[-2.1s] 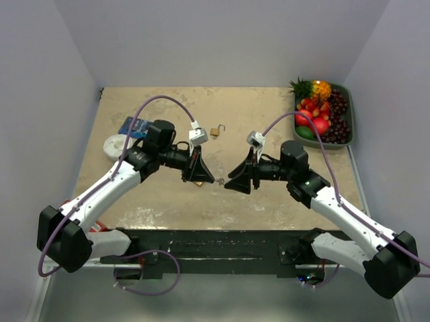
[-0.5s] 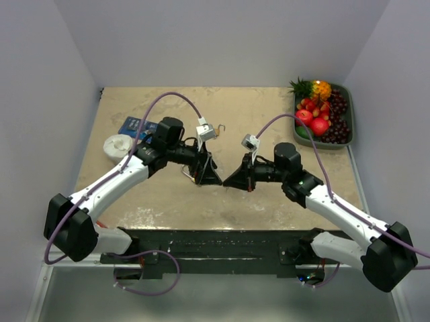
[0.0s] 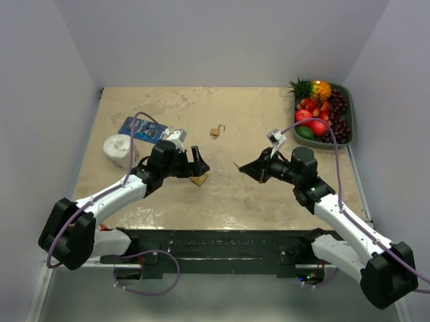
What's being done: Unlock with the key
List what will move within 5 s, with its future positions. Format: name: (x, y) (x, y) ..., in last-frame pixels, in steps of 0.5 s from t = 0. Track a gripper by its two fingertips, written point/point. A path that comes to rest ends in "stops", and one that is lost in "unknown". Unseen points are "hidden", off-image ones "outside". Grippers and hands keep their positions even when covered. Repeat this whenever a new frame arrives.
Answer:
large brass padlock: (194, 176) (196, 174) (199, 172) (199, 172) (200, 172) (200, 172) hidden (210, 178) (220, 173) (219, 172) (222, 169)
small keys on a ring: (239, 168) (241, 168) (241, 168) (241, 169) (241, 170) (241, 170) (241, 171) (244, 174) (230, 181) (231, 183) (230, 187)
robot's left gripper: (189, 168)/(208, 168) (186, 180)/(204, 172) (192, 164)/(210, 159) (190, 170)/(211, 171) (187, 172)/(208, 174) (190, 173)/(209, 174) (192, 176)/(207, 176) (199, 177)/(213, 177) (214, 175)/(226, 172) (213, 176)/(224, 170) (217, 172)/(227, 166)
robot's right gripper: (241, 168)/(241, 168) (243, 168)/(243, 168) (243, 169)/(243, 169) (242, 170)/(242, 170) (243, 170)/(243, 170) (242, 170)/(242, 170) (242, 170)/(242, 170) (246, 173)/(246, 173) (231, 182)/(231, 182) (230, 183)/(230, 183) (231, 188)/(231, 188)

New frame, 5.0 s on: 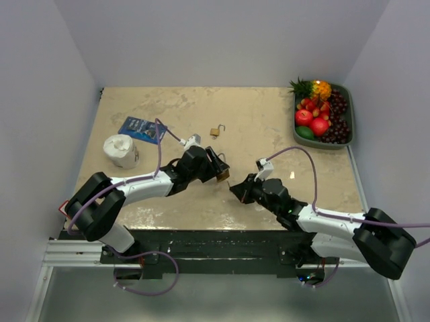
large brass padlock: (222, 168) (222, 170) (221, 169) (220, 168) (215, 167) (214, 166) (213, 165) (213, 164) (216, 162) (217, 160) (219, 160)
small keys on a ring: (230, 187) (227, 187) (226, 185) (224, 184) (220, 182) (218, 182) (218, 180) (218, 179) (220, 178) stops
robot's left gripper: (217, 172)/(227, 166) (216, 173)/(227, 167) (216, 172)/(226, 167) (215, 171)/(225, 165) (210, 171)/(220, 165) (208, 171)/(218, 165) (209, 171)/(219, 165) (209, 168)/(219, 163) (212, 167)/(221, 163) (214, 163)/(223, 162) (216, 163)/(224, 163)
robot's right gripper: (231, 188)/(231, 188) (227, 187)/(227, 187) (226, 186)/(226, 186) (226, 184)/(226, 184) (221, 182)/(221, 182) (218, 181)/(218, 181) (219, 178)/(219, 178) (219, 175)/(219, 175) (221, 176)/(221, 176) stops

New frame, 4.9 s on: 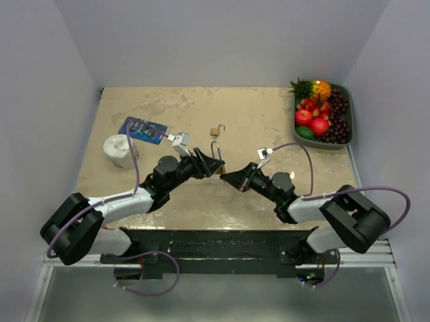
large brass padlock: (218, 160) (220, 160) (221, 159) (223, 159) (217, 163) (218, 179) (217, 190) (216, 191) (216, 188) (213, 183) (208, 181)
small keys on a ring: (222, 178) (223, 178) (224, 179) (227, 178) (218, 182) (212, 199) (209, 208) (207, 208) (209, 205) (207, 200) (201, 197)
robot's left gripper: (216, 163)/(224, 163) (217, 162)/(225, 163) (218, 162)/(226, 164) (220, 158)/(230, 159) (213, 165)/(223, 166) (215, 180)/(220, 185) (217, 187)/(218, 193) (217, 188)/(217, 194) (217, 185)/(216, 192) (211, 180)/(214, 187) (200, 175)/(210, 184)
robot's right gripper: (222, 174)/(222, 174) (223, 174)/(223, 174) (223, 174)/(223, 174) (232, 169)/(236, 169) (238, 158)/(250, 155) (227, 152)/(236, 141) (219, 175)/(221, 161) (219, 177)/(221, 165) (220, 179)/(221, 169) (221, 175)/(223, 168) (219, 170)/(219, 170)

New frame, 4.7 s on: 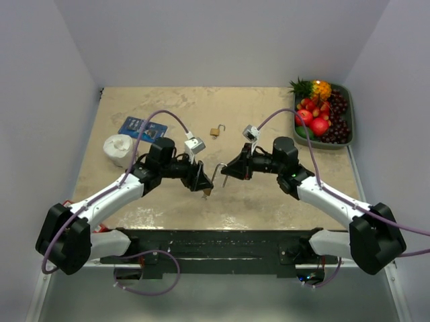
large brass padlock: (212, 182) (206, 180) (199, 179) (192, 177) (194, 172) (194, 165) (194, 152) (191, 140) (192, 133) stops
small keys on a ring: (206, 198) (199, 197) (193, 196) (187, 195) (189, 188) (188, 179) (189, 167) (186, 155) (187, 148) stops
robot's left gripper: (206, 177)/(213, 185) (197, 173)/(208, 181) (186, 177)/(199, 182) (183, 176)/(195, 180) (186, 171)/(198, 175) (183, 164)/(196, 167) (184, 150)/(197, 153) (181, 138)/(194, 140) (183, 130)/(195, 132) (182, 129)/(197, 132) (177, 119)/(198, 123)
robot's right gripper: (221, 171)/(221, 170) (218, 168)/(218, 167) (211, 172)/(218, 169) (218, 165)/(228, 161) (226, 168)/(237, 164) (228, 169)/(240, 165) (232, 171)/(243, 167) (233, 171)/(245, 167) (234, 172)/(246, 168) (234, 172)/(247, 168) (236, 167)/(249, 164)

